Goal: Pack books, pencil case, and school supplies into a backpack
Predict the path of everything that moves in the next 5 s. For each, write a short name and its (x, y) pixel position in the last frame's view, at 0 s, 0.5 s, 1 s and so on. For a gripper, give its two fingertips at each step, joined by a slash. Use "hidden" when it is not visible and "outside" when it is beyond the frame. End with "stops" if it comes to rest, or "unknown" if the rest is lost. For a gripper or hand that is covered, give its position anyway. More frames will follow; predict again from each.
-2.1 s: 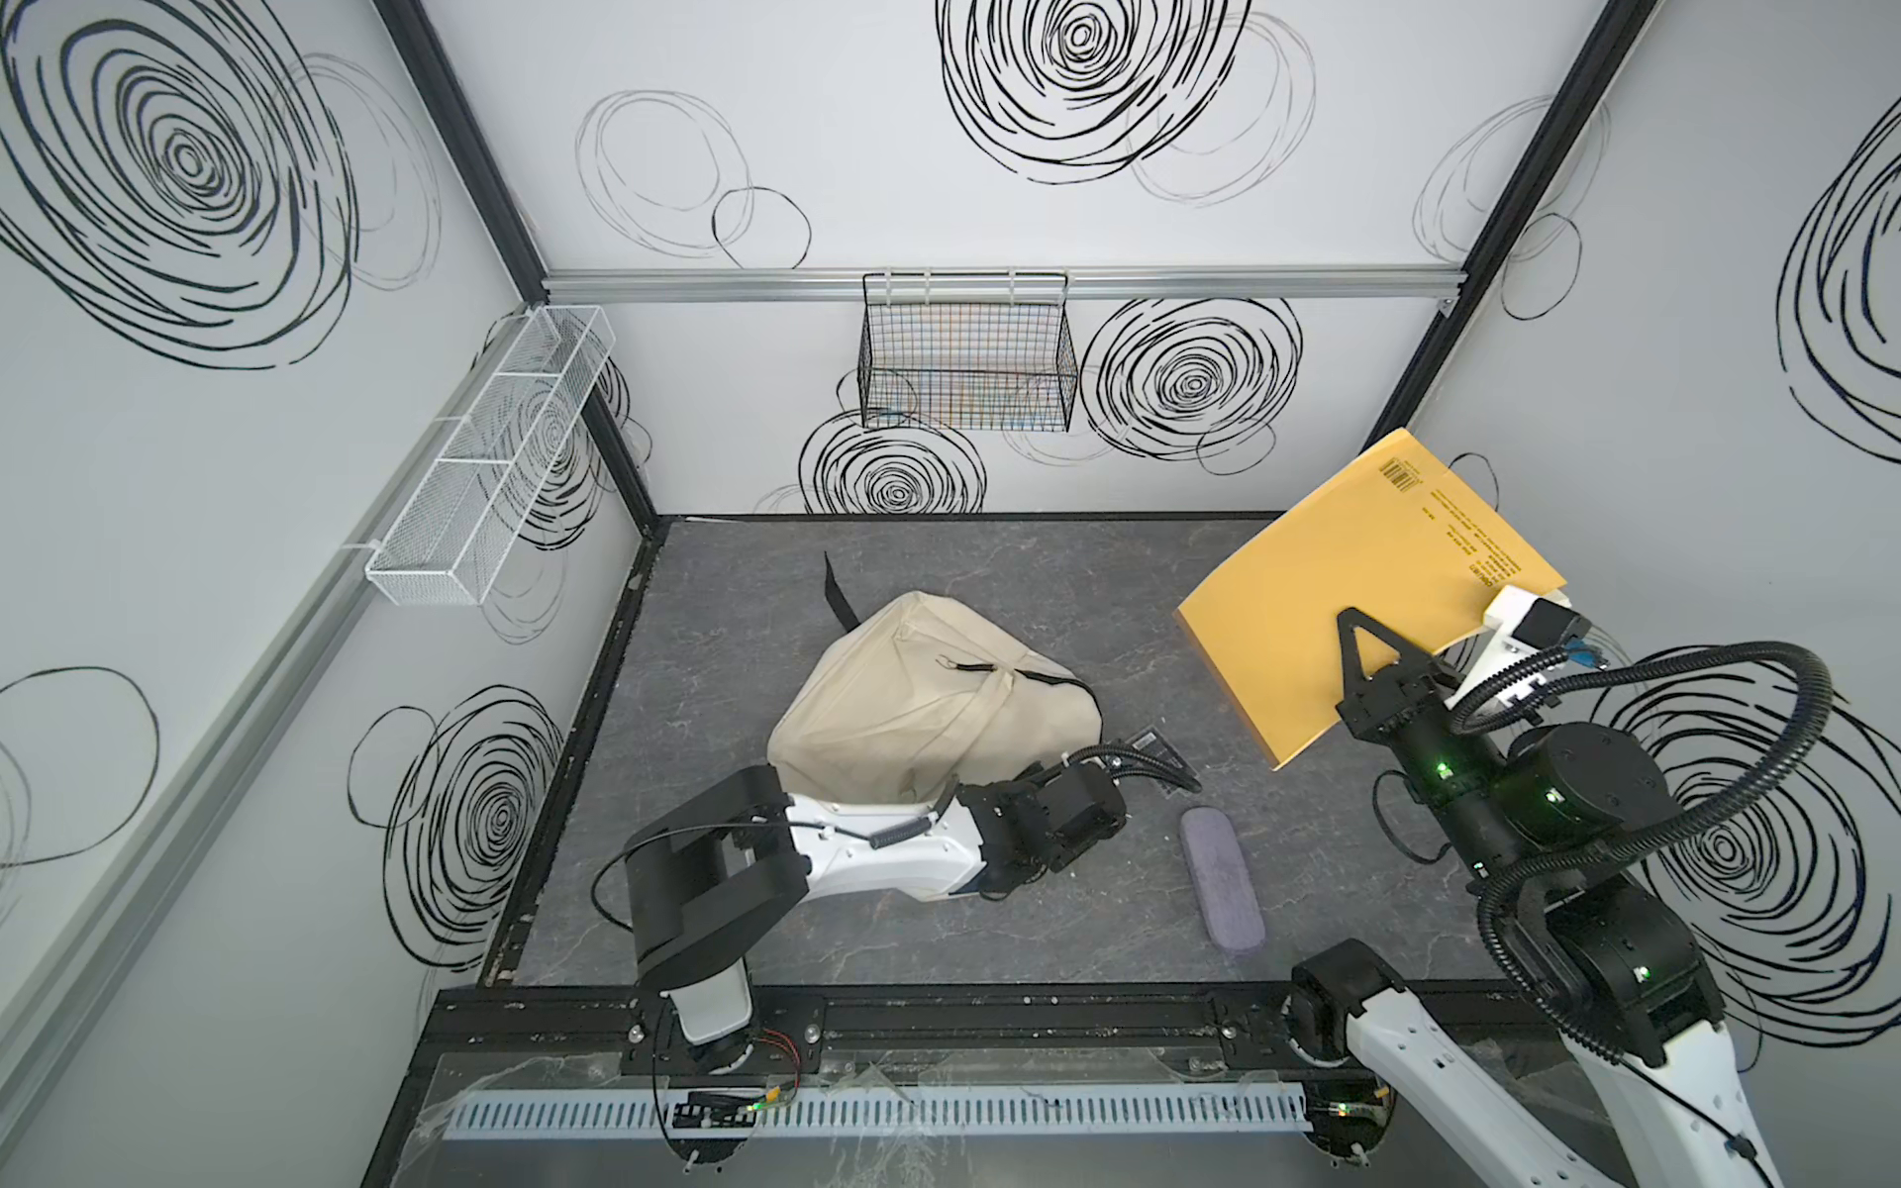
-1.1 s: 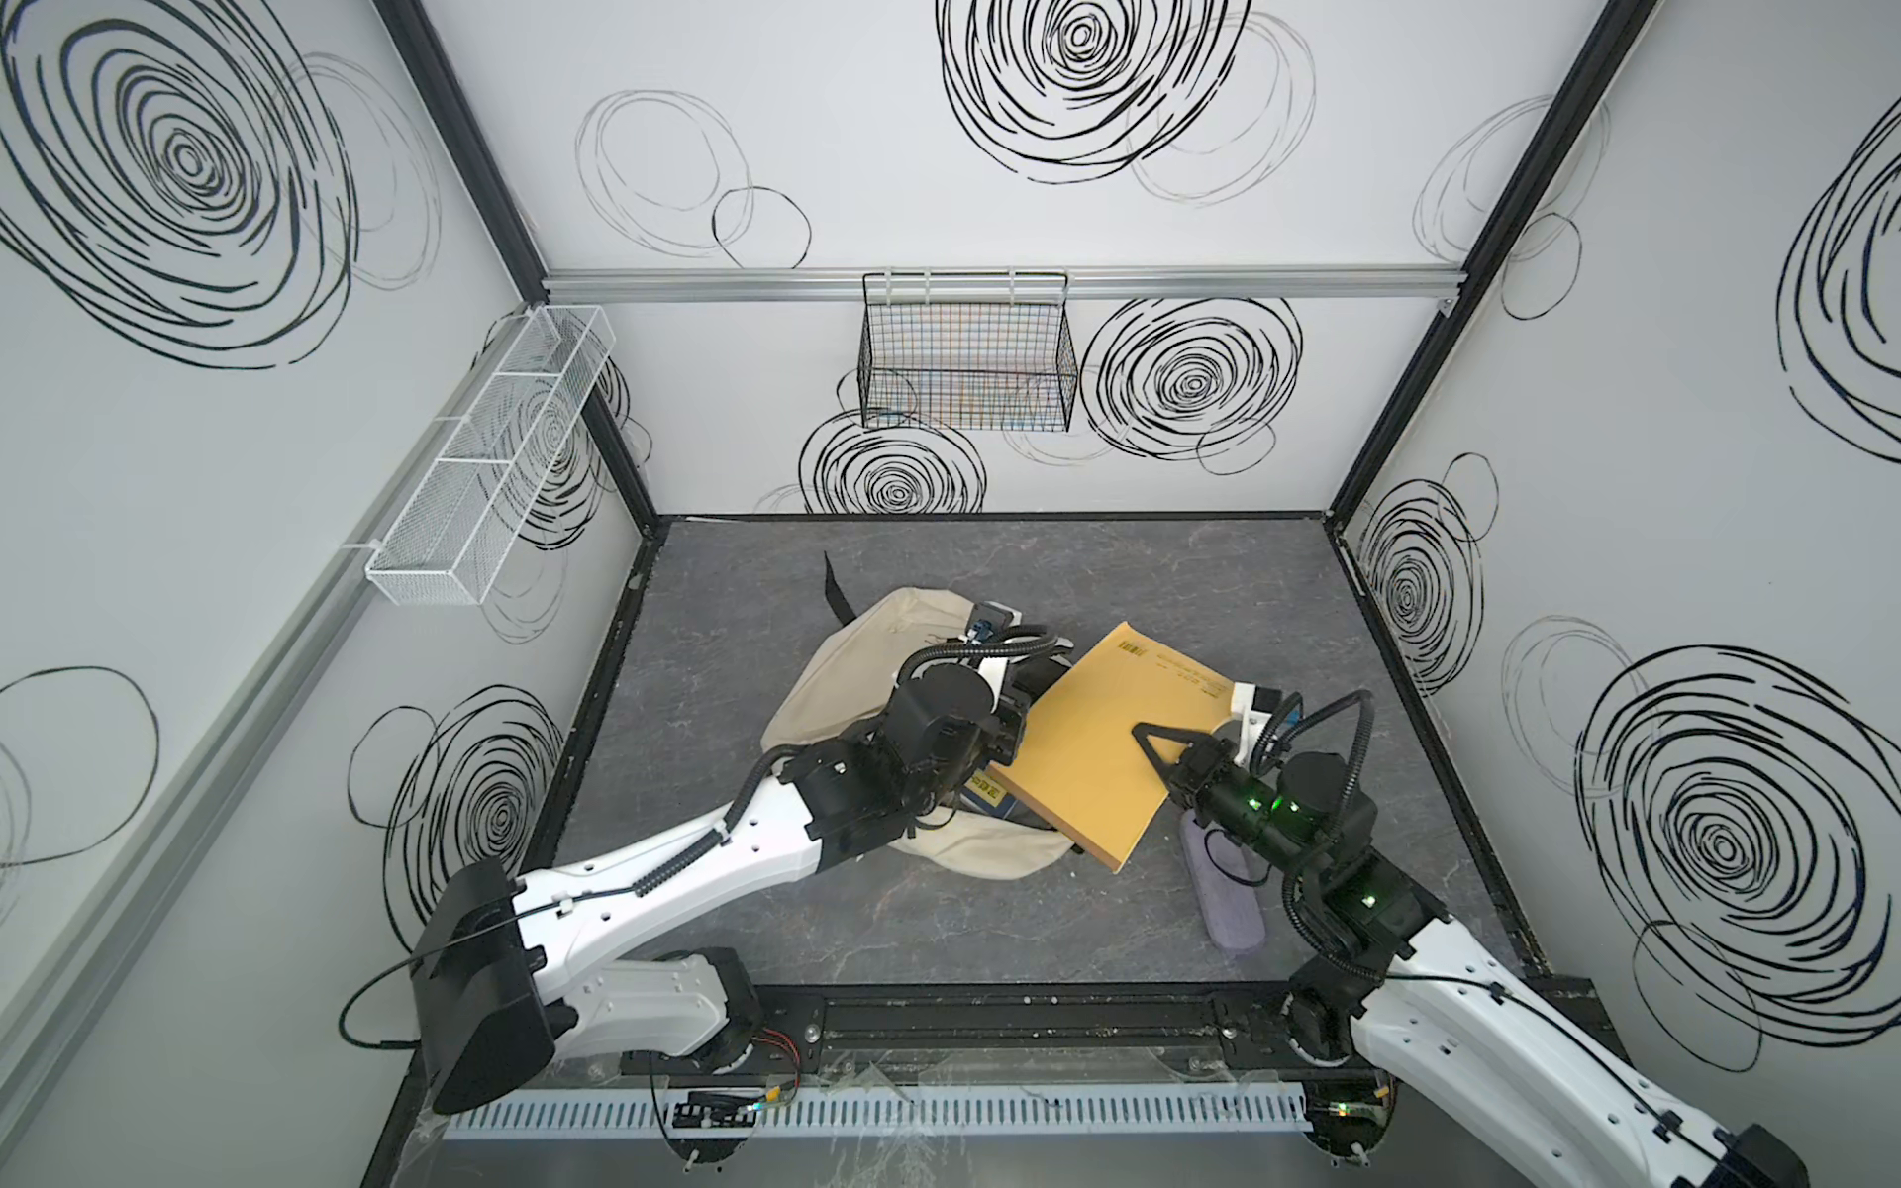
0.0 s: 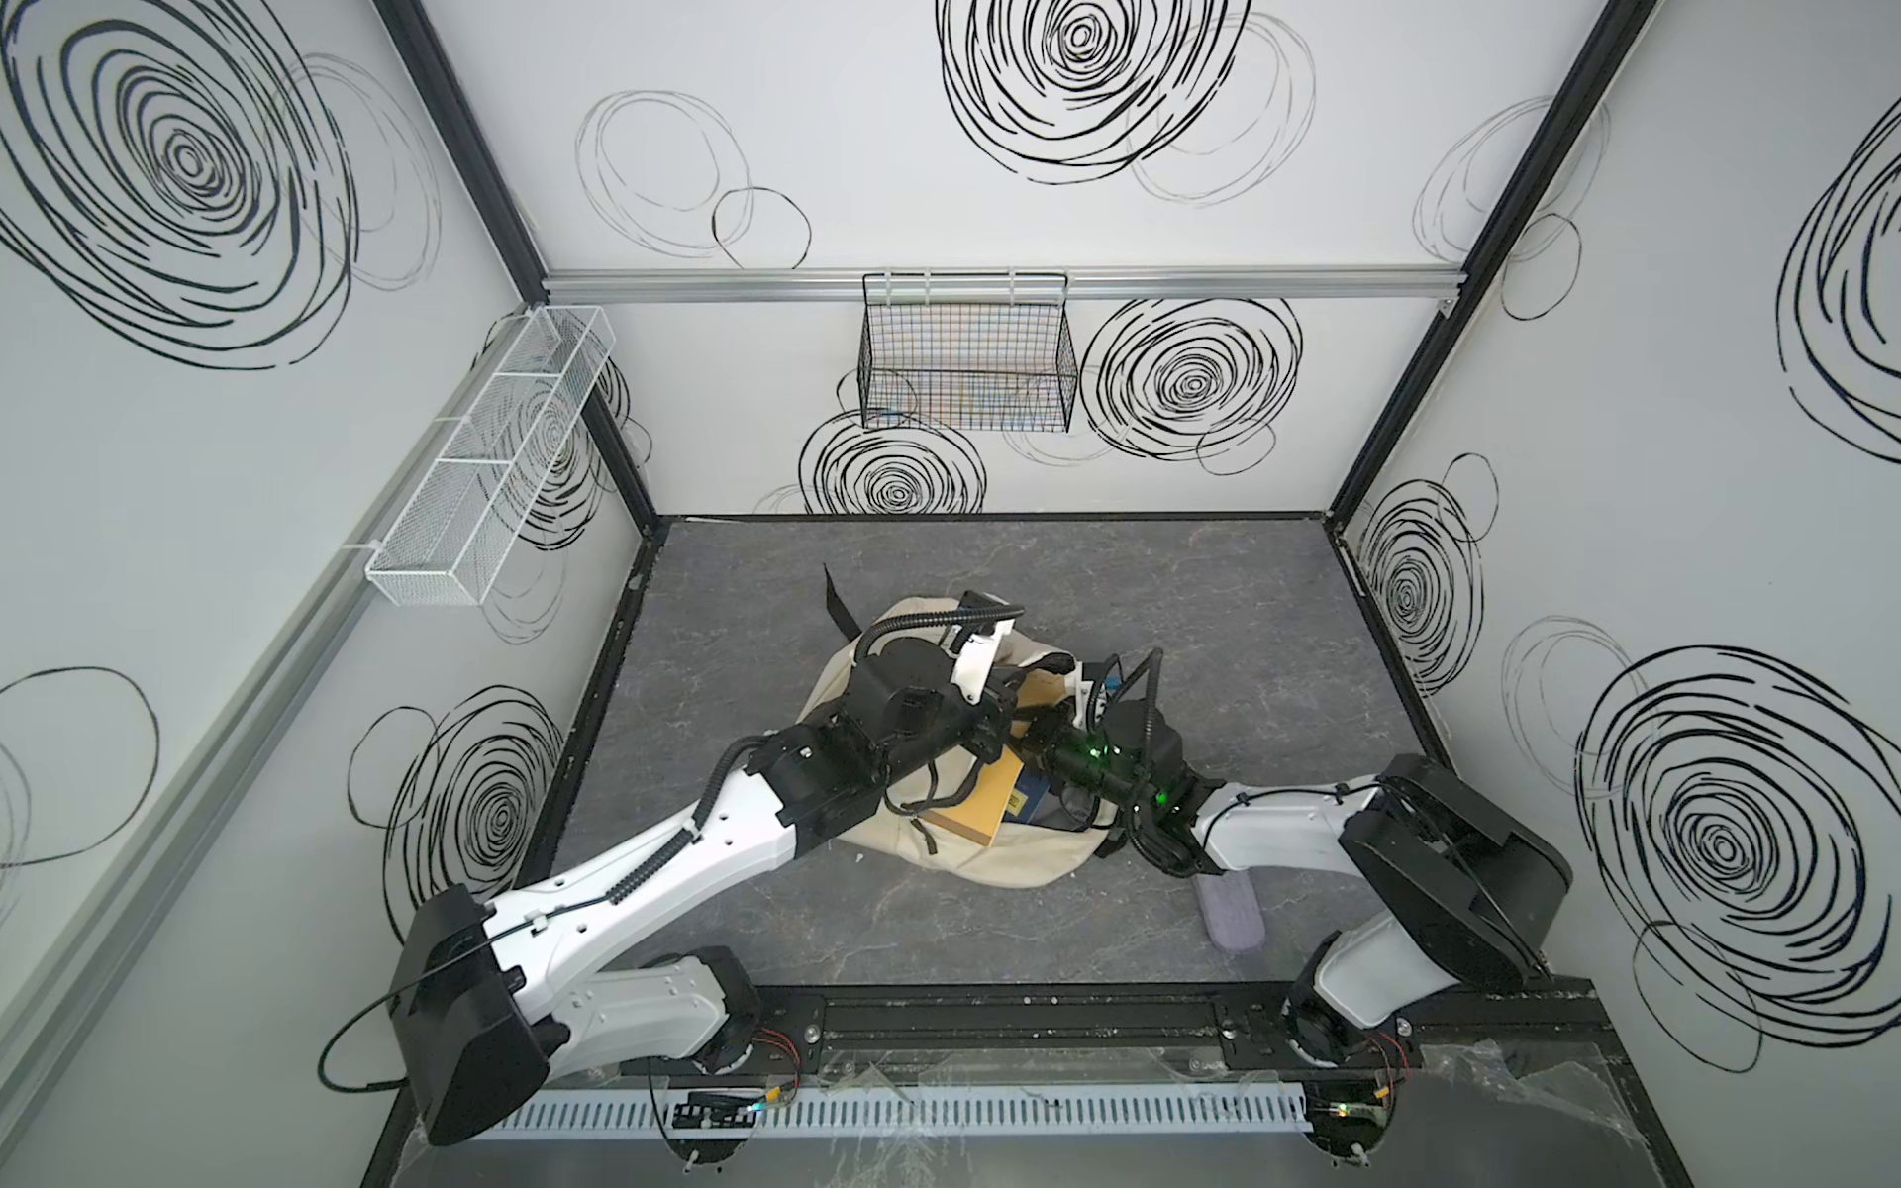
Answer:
left gripper: (1004, 686)/(992, 674) (995, 683)/(983, 671) (995, 689)/(983, 677) (939, 695)/(912, 692) (882, 701)/(841, 707) (840, 685)/(809, 704) (822, 686)/(792, 709) (835, 694)/(808, 720) (883, 754)/(865, 729) (936, 823)/(927, 737) (921, 823)/(915, 742)
right gripper: (1013, 722)/(1016, 745) (1001, 704)/(1004, 728) (1016, 704)/(1019, 742) (1026, 787)/(1034, 815) (1037, 870)/(1049, 888) (911, 878)/(928, 904) (894, 866)/(909, 885) (925, 859)/(940, 877) (949, 831)/(961, 846) (971, 799)/(980, 811) (968, 793)/(977, 805)

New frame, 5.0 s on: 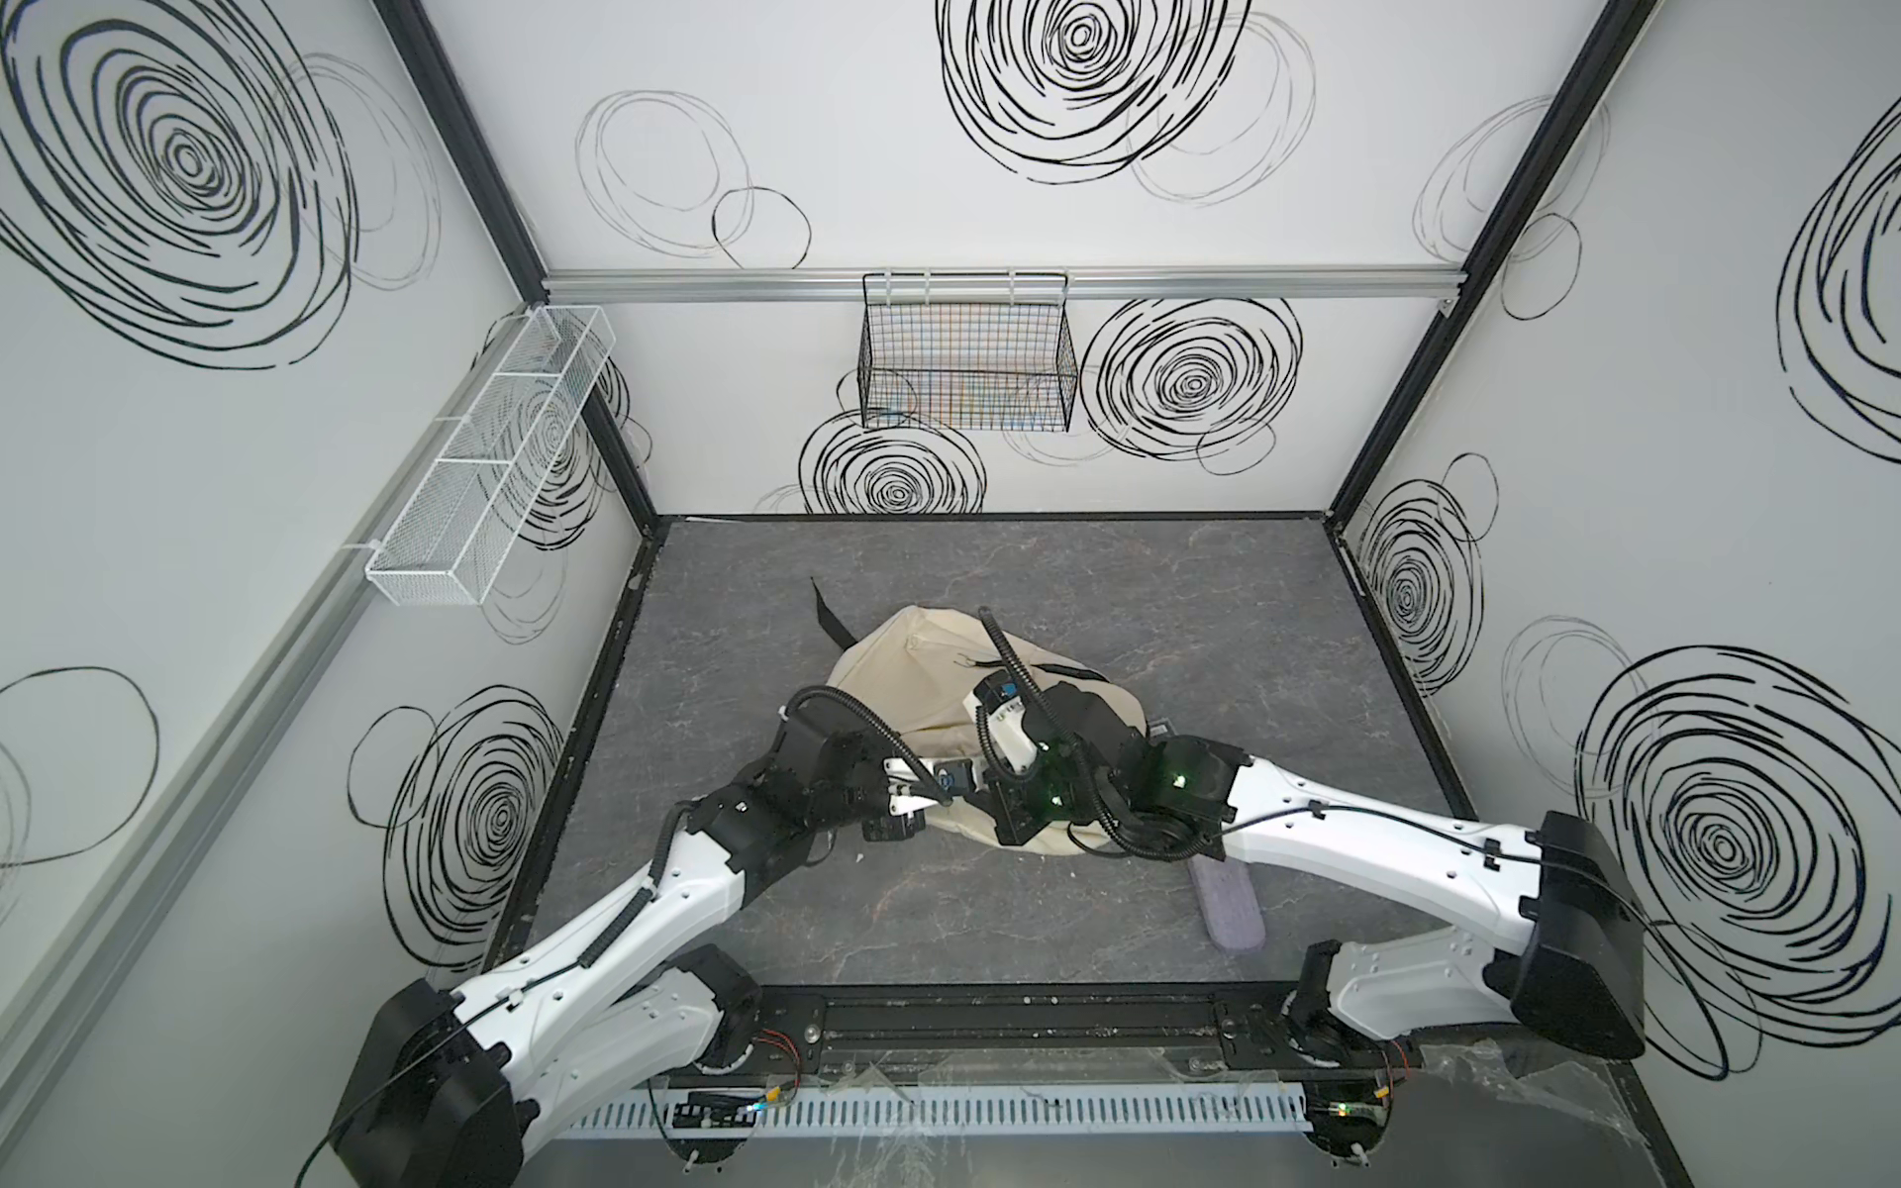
beige backpack: (965, 731) (947, 722) (931, 713) (912, 710) (900, 714) (906, 713) (921, 718) (923, 728) (912, 737) stops
left gripper: (921, 823)/(915, 742) (897, 811)/(885, 745) (925, 786)/(902, 714) (955, 781)/(928, 705) (948, 814)/(940, 747) (909, 805)/(864, 728) (961, 803)/(922, 711) (993, 807)/(967, 719) (991, 814)/(979, 747) (962, 830)/(946, 765) (933, 840)/(898, 776)
right gripper: (968, 793)/(977, 805) (992, 772)/(998, 784) (1009, 754)/(1015, 766) (1016, 749)/(1022, 761) (1002, 761)/(1008, 773) (1060, 716)/(1063, 728) (1053, 721)/(1056, 733) (1041, 737)/(1044, 748) stops

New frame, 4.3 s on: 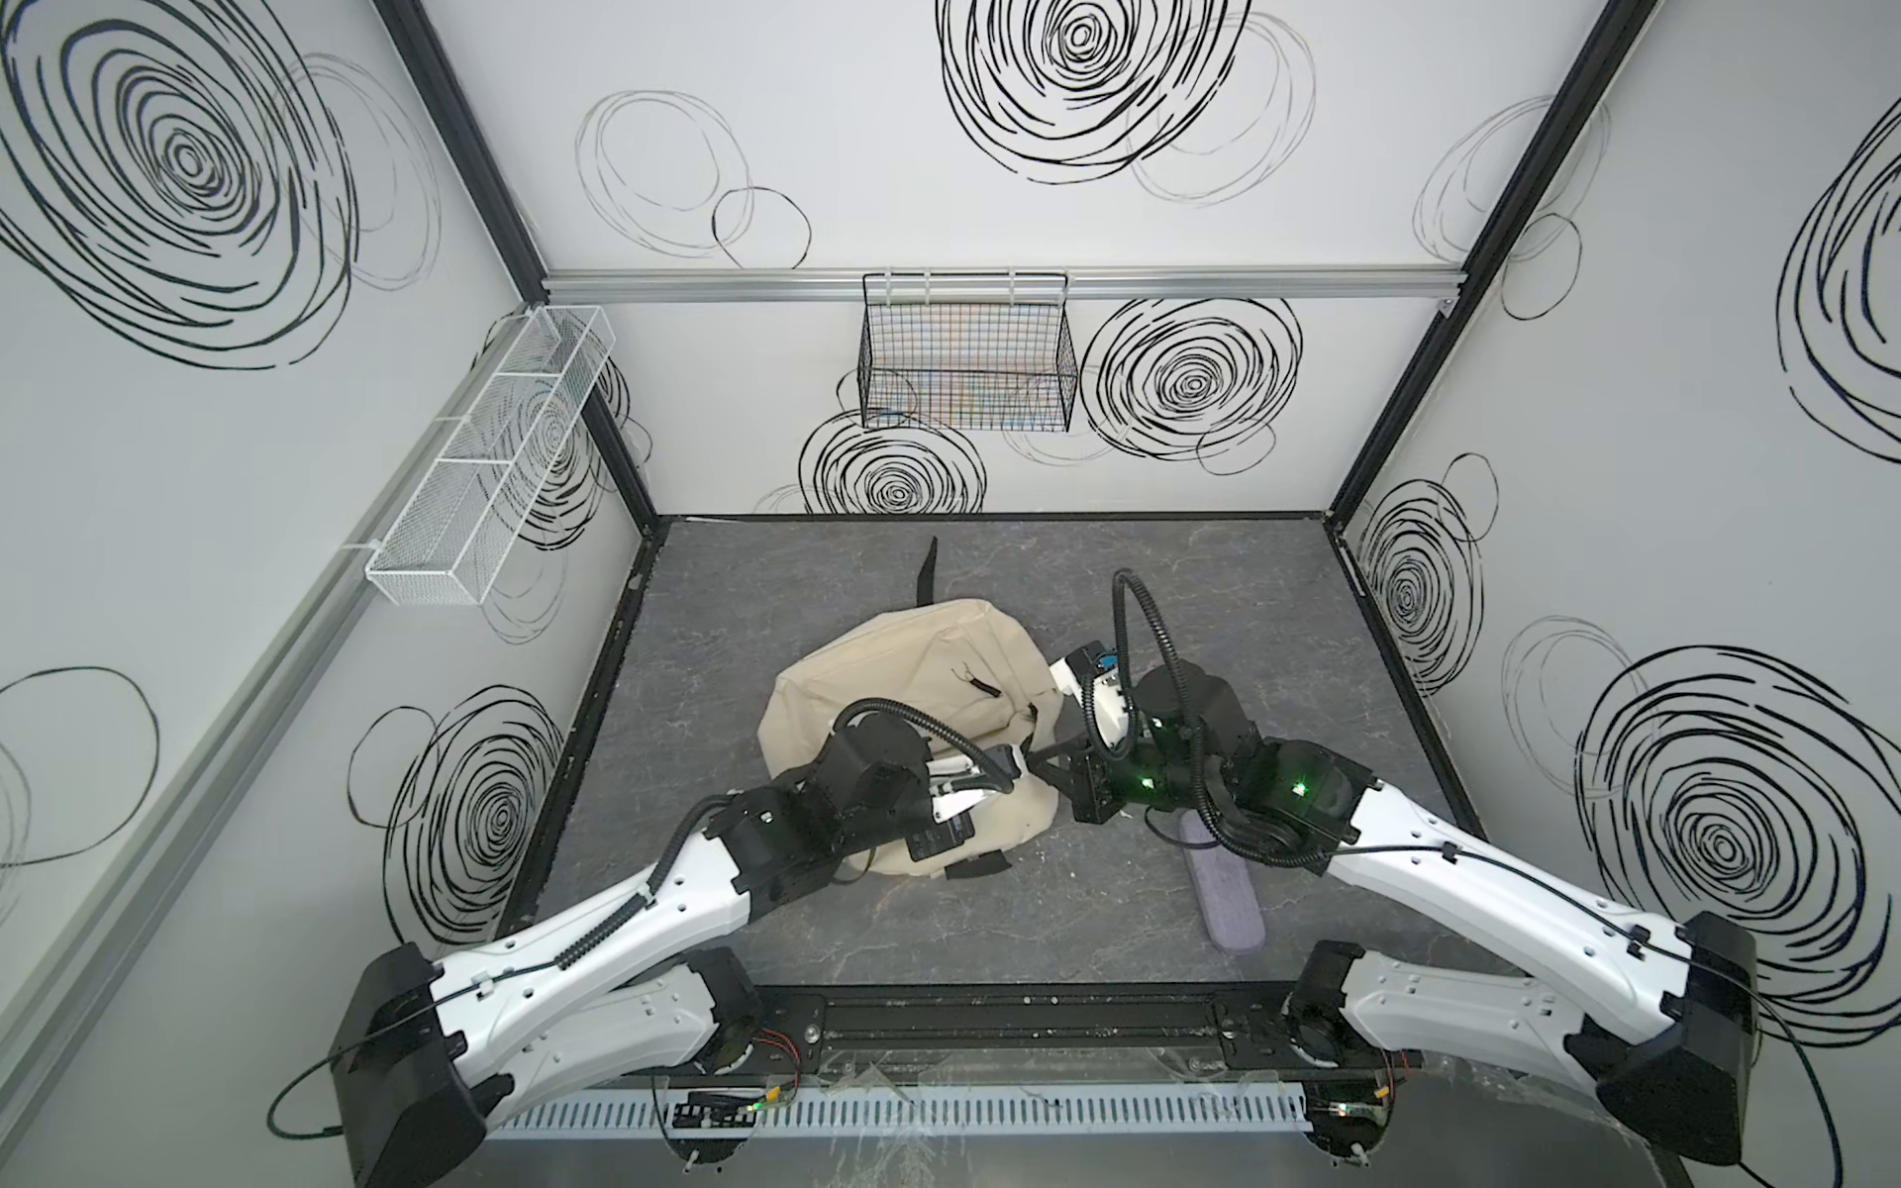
beige backpack: (912, 737) (909, 740) (907, 744) (906, 742) (906, 736) (914, 736) (947, 745) stops
left gripper: (974, 826)/(965, 760) (945, 836)/(917, 771) (915, 845)/(869, 783) (899, 845)/(844, 781) (891, 837)/(832, 771) (895, 824)/(836, 756) (942, 764)/(886, 687) (988, 662)/(942, 623) (1009, 632)/(982, 613) (1002, 651)/(983, 630) (983, 675)/(966, 642)
right gripper: (1025, 754)/(1028, 766) (1028, 747)/(1031, 758) (1032, 740)/(1035, 749) (1040, 726)/(1043, 735) (1049, 713)/(1051, 722) (1072, 694)/(1076, 705) (1157, 645)/(1167, 666) (1097, 663)/(1109, 685) (1041, 680)/(1051, 701) (1019, 694)/(1027, 710) (1021, 700)/(1027, 712)

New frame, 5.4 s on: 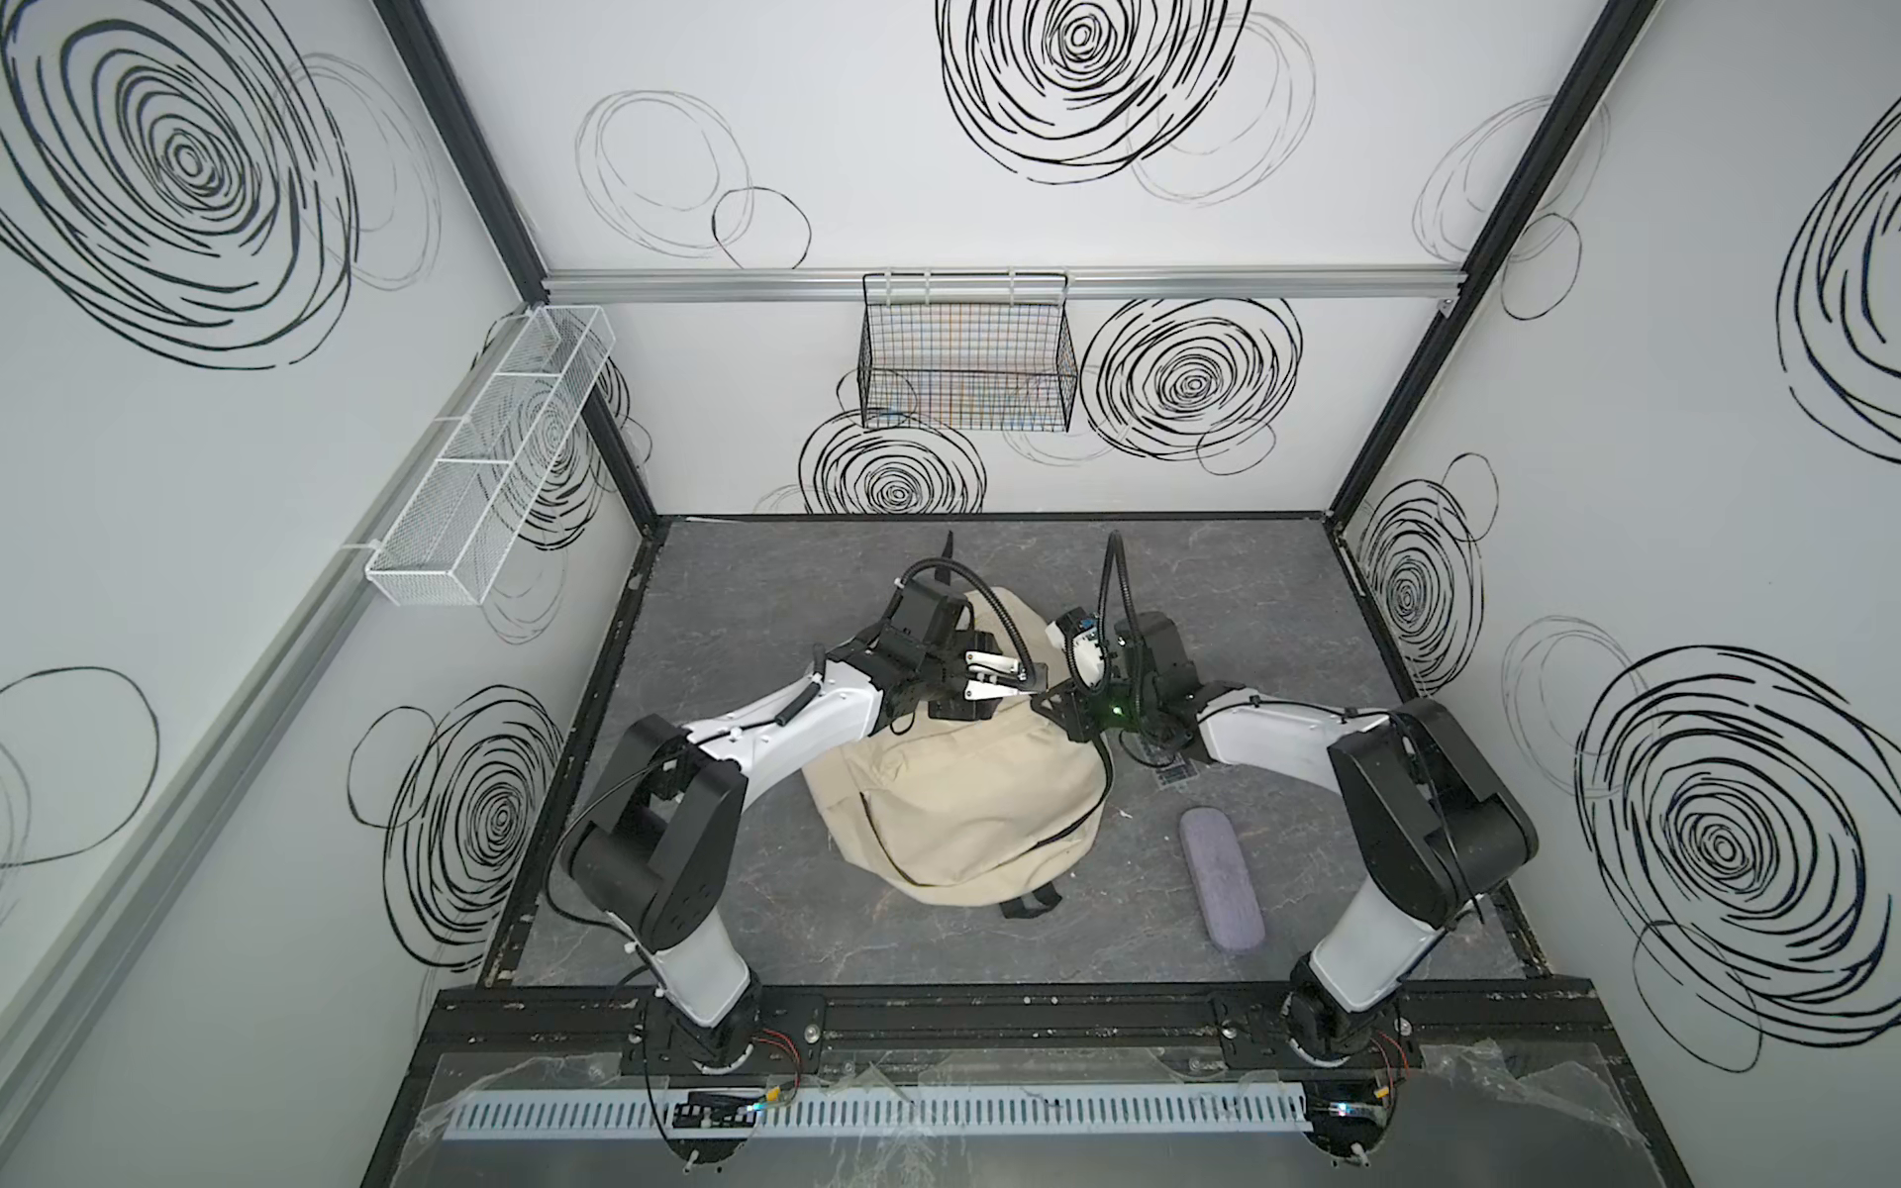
left gripper: (992, 713)/(992, 644) (996, 715)/(996, 646) (1000, 718)/(1000, 647) (998, 716)/(998, 642) (975, 733)/(972, 671) (945, 740)/(940, 691) (912, 742)/(903, 703) (898, 742)/(886, 712) (984, 758)/(965, 706) (985, 762)/(964, 702) (977, 753)/(952, 688)
right gripper: (1031, 698)/(1037, 710) (1036, 703)/(1042, 715) (1041, 708)/(1047, 720) (1043, 707)/(1049, 719) (1043, 700)/(1049, 710) (1047, 688)/(1053, 698) (1054, 672)/(1060, 683) (1077, 674)/(1086, 698) (1167, 782)/(1179, 821) (1167, 848)/(1221, 851) (1165, 860)/(1237, 862)

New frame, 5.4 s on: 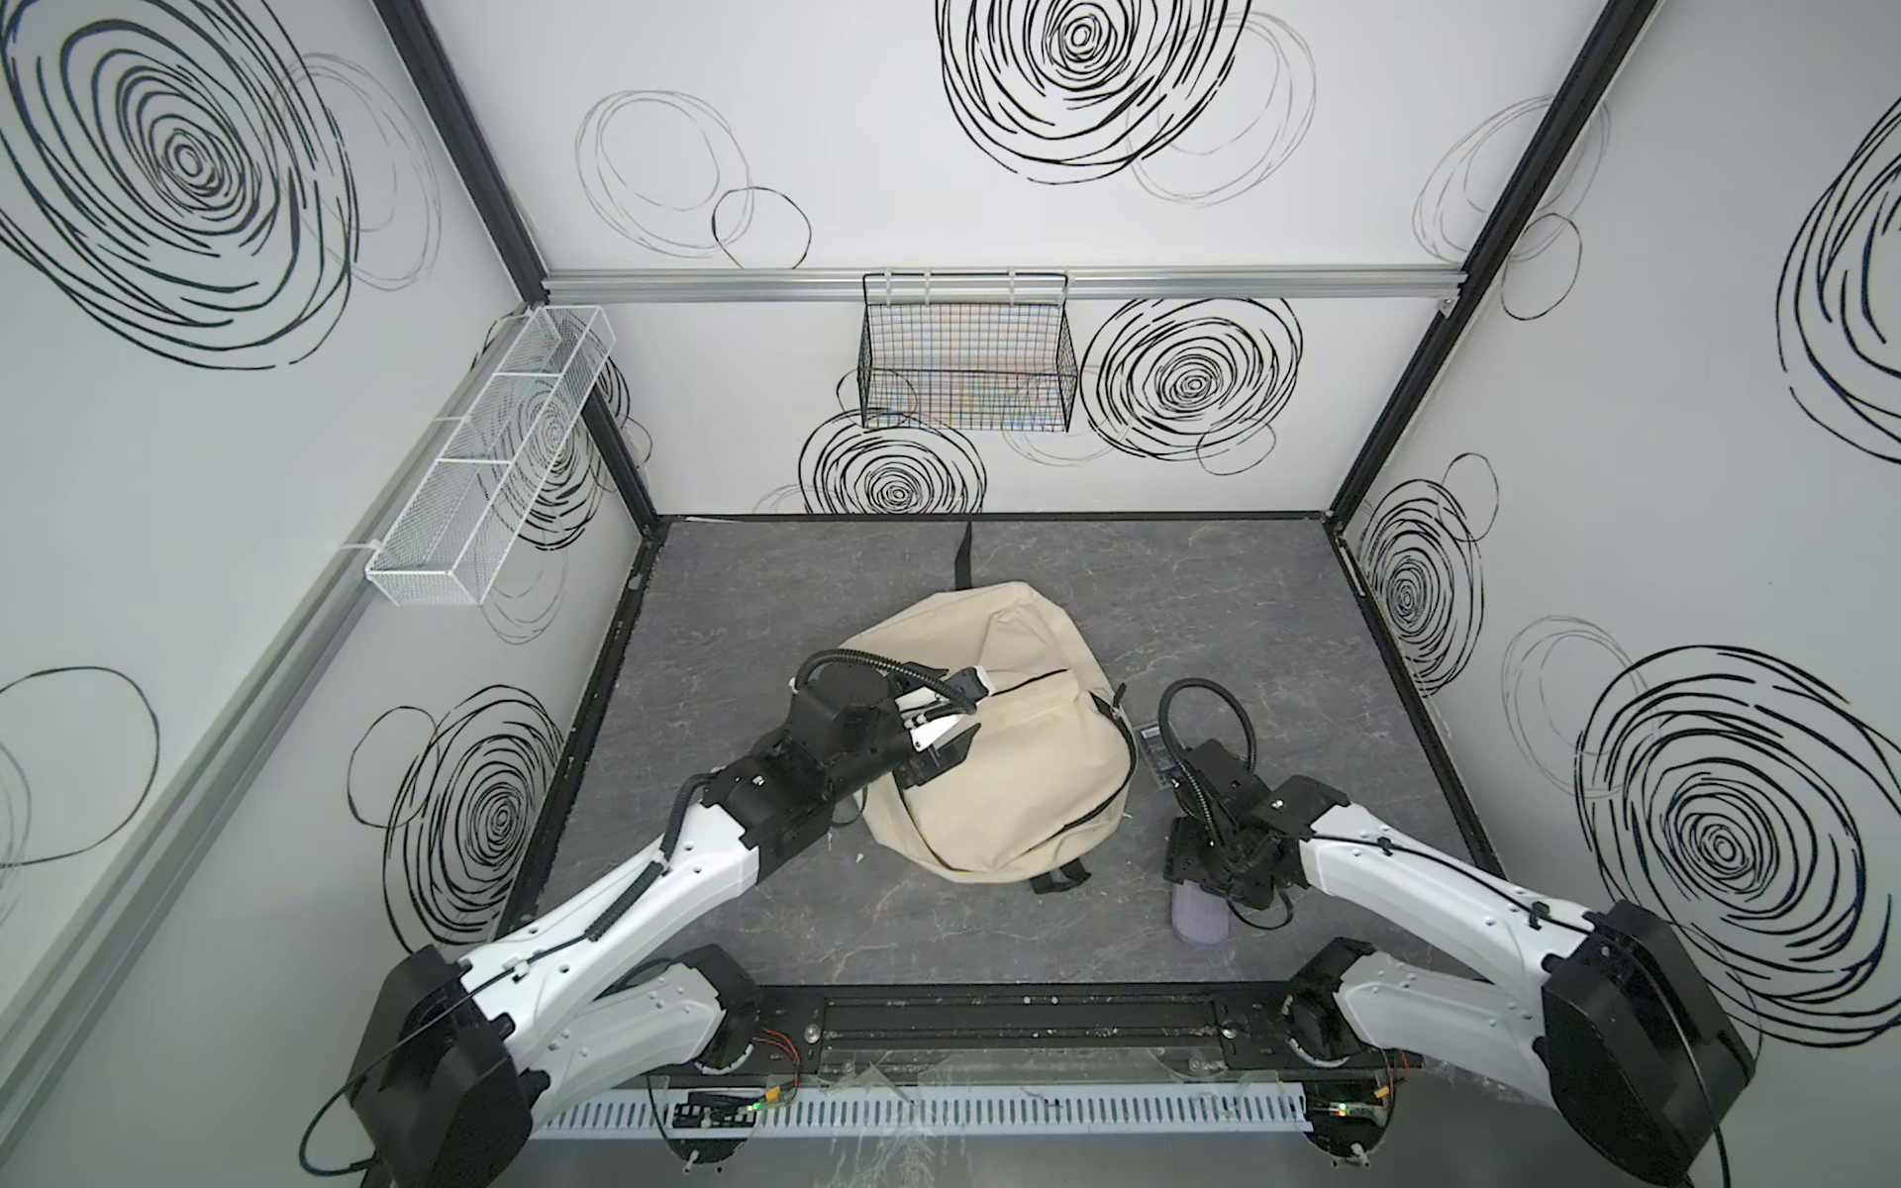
purple pencil case: (1197, 873) (1188, 835) (1176, 817) (1163, 784) (1104, 745) (1023, 711) (990, 703) (984, 690) (979, 684) stops
left gripper: (974, 742)/(945, 683) (986, 701)/(947, 653) (1010, 701)/(974, 659) (1010, 691)/(982, 659) (1004, 681)/(986, 661) (989, 678)/(977, 666) stops
right gripper: (1170, 870)/(1227, 870) (1161, 826)/(1215, 832) (1150, 808)/(1200, 817) (1134, 773)/(1185, 786) (1077, 734)/(1125, 748) (1005, 698)/(1047, 717) (980, 685)/(1017, 711) (978, 670)/(1010, 702) (974, 665)/(1004, 701) (961, 674)/(991, 710) (947, 683)/(976, 716)

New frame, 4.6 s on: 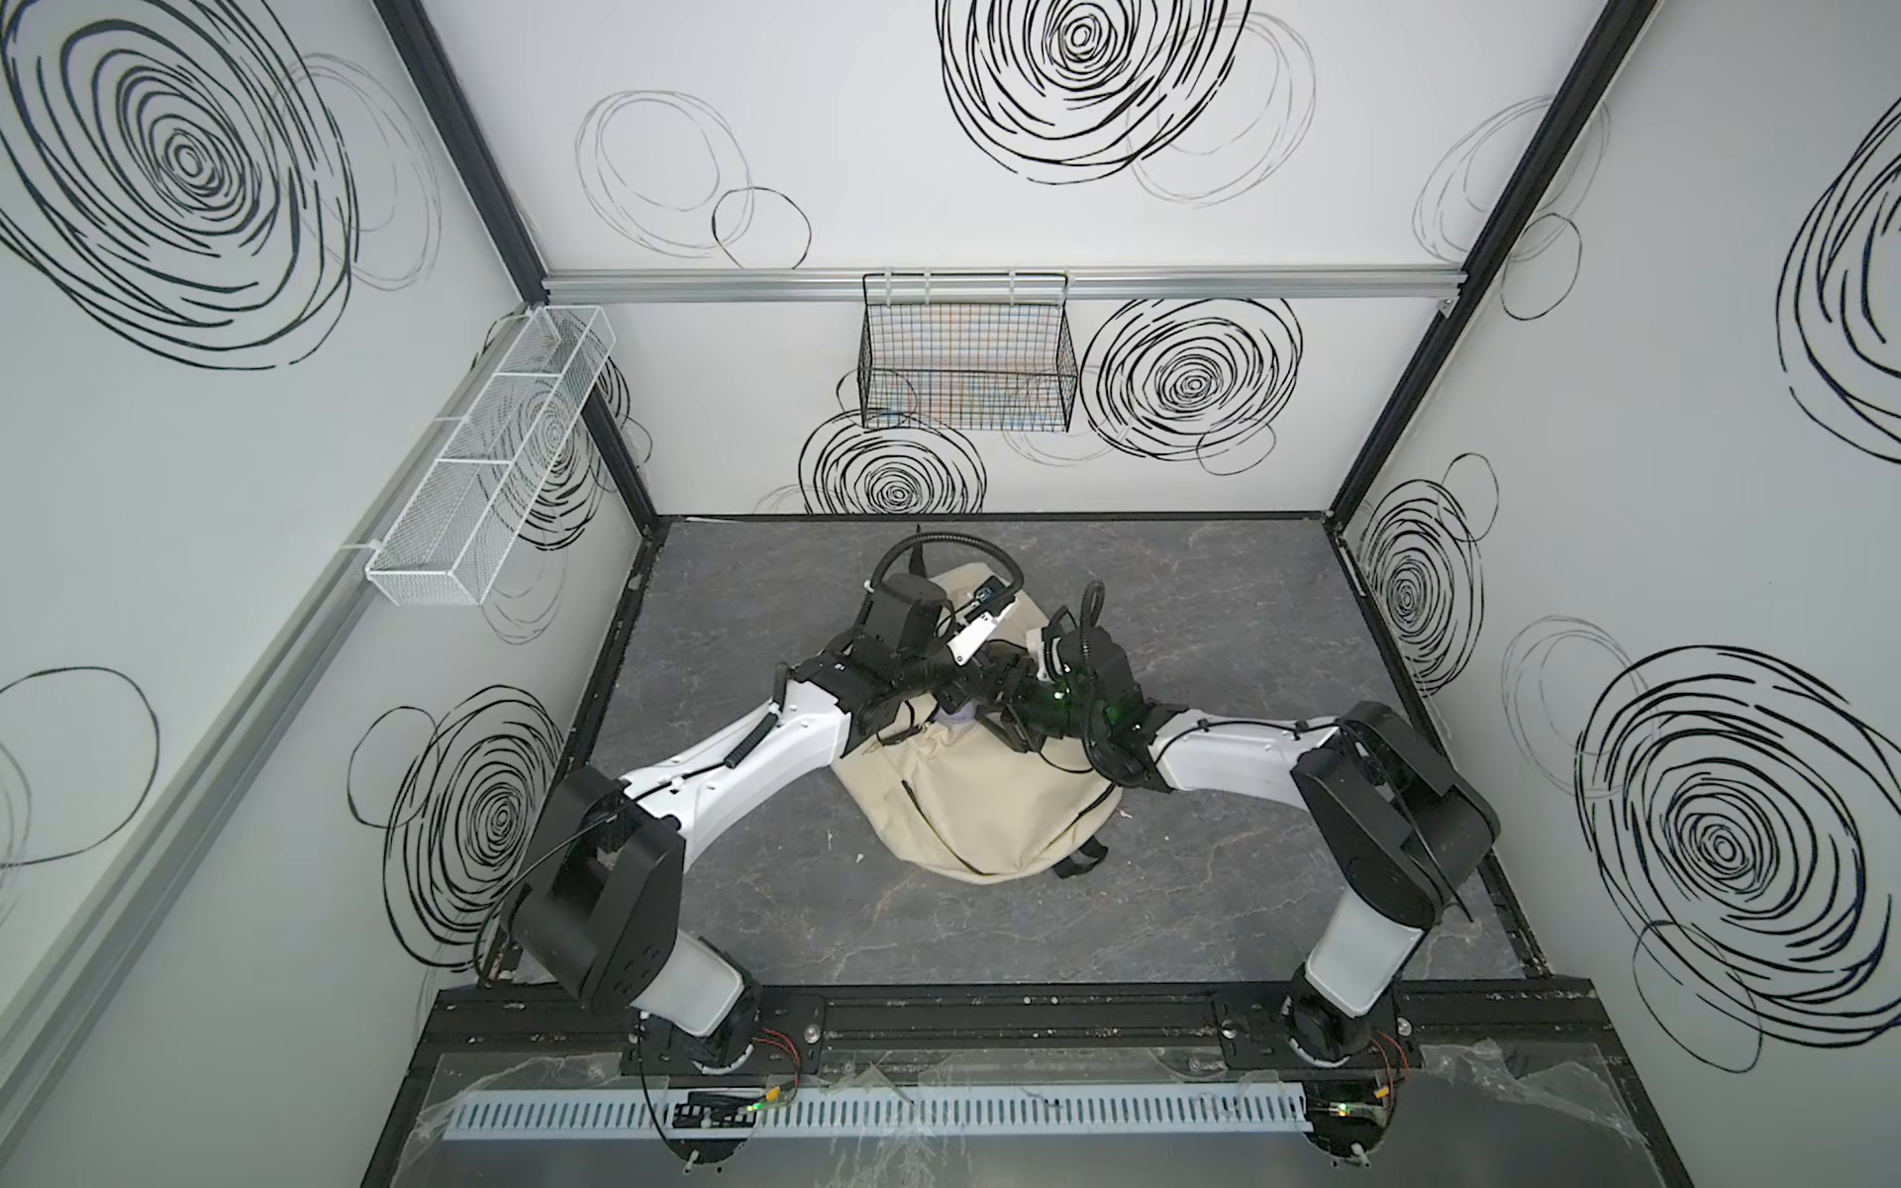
right gripper: (956, 677)/(986, 713) (945, 683)/(974, 716) (936, 683)/(962, 716) (1025, 689)/(1050, 716) (1114, 695)/(1138, 716) (1151, 731)/(1184, 746) (1137, 737)/(1171, 757) (1122, 742)/(1157, 768) (1110, 742)/(1147, 772) stops

